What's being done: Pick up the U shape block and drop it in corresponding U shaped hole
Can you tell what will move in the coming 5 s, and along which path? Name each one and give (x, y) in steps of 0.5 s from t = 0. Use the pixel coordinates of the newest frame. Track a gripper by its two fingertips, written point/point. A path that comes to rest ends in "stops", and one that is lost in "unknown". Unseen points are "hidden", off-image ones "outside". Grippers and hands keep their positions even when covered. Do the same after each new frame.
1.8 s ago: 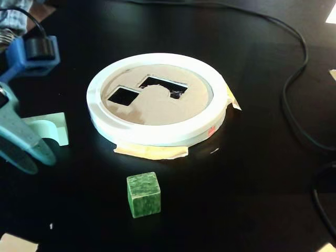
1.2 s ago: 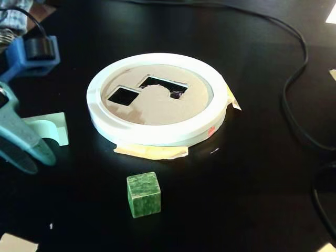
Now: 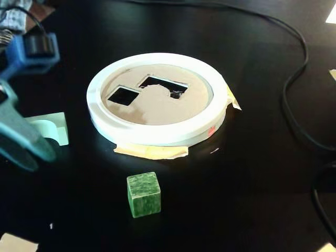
mint green U-shaped block: (38, 131) (38, 131) (38, 131) (38, 131) (38, 131) (38, 131) (41, 127) (46, 122) (70, 70) (119, 47) (163, 69)
gripper: (48, 182)/(31, 182) (32, 133)/(19, 134) (13, 66)/(0, 52) (0, 97)/outside (31, 130)/(27, 107) (31, 135)/(27, 113) (37, 131)/(37, 131) (38, 132)/(38, 132) (64, 81)/(64, 81) (112, 57)/(112, 57) (158, 76)/(158, 76)

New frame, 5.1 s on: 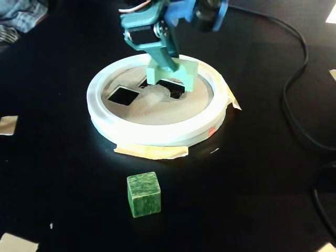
mint green U-shaped block: (172, 73) (163, 77) (157, 74) (163, 75) (162, 81) stops
gripper: (161, 78)/(161, 78) (151, 78)/(151, 78) (139, 80)/(139, 80) (150, 80)/(150, 80) (153, 81)/(155, 69) (153, 70)/(152, 53) (151, 65)/(145, 49) (149, 87)/(144, 72) (148, 93)/(144, 77) (154, 99)/(149, 83) (155, 101)/(149, 85)

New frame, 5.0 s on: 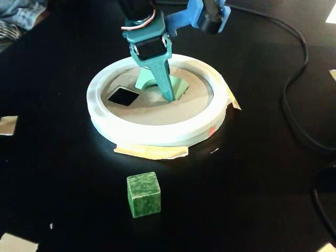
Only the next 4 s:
gripper: (155, 101)/(149, 85) (155, 101)/(145, 75) (159, 90)/(144, 63) (147, 76)/(133, 49) (150, 82)/(135, 56) (151, 81)/(135, 56) (116, 55)/(95, 30) (81, 24)/(35, 27) (25, 81)/outside

